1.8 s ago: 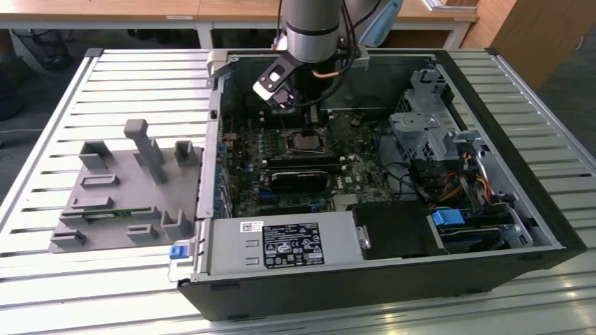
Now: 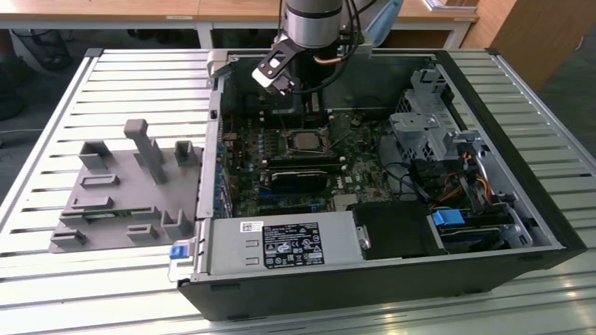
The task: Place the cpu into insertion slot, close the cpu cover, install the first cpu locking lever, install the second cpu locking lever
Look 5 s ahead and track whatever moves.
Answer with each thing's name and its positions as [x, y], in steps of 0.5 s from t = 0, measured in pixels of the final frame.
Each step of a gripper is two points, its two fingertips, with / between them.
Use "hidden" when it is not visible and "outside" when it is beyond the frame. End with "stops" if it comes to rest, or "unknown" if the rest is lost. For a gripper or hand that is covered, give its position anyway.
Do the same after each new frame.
gripper: [310, 129]/[310, 128] [310, 126]/[310, 126] [311, 121]/[311, 120] [311, 118]/[311, 118] [311, 120]/[311, 119] [314, 121]/[314, 120] [324, 120]/[324, 120] [331, 120]/[331, 120] [335, 120]/[335, 120] [338, 120]/[338, 120] [341, 120]/[341, 120]

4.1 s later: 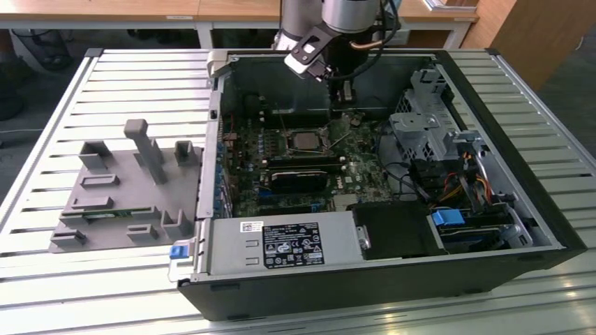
gripper: [335, 120]/[335, 120] [339, 120]/[339, 120] [341, 120]/[341, 120] [342, 120]/[342, 119] [343, 119]/[343, 119] [346, 119]/[346, 119] [348, 119]/[348, 119] [350, 119]/[350, 119] stops

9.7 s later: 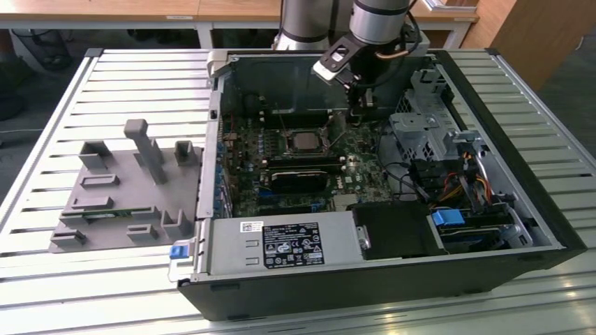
metal CPU socket cover: [334, 130] [332, 130] [330, 129] [328, 129] [326, 128] [324, 128] [318, 132] [310, 137] [305, 140] stops
gripper: [352, 124]/[352, 124] [349, 124]/[349, 124] [345, 124]/[345, 124] [341, 124]/[341, 124] [338, 125]/[338, 124] [336, 125]/[336, 125] [335, 125]/[335, 125] [334, 126]/[334, 126] [332, 128]/[332, 127] [329, 128]/[329, 128] [324, 128]/[324, 128]

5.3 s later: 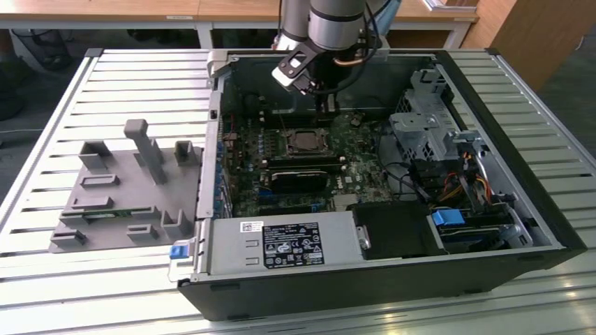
gripper: [321, 129]/[320, 128] [316, 129]/[316, 128] [313, 129]/[313, 129] [310, 129]/[310, 129] [309, 129]/[309, 129] [308, 129]/[308, 129] [308, 129]/[308, 128] [308, 127]/[308, 127] [309, 125]/[309, 125] [309, 123]/[309, 122] [309, 119]/[309, 118]

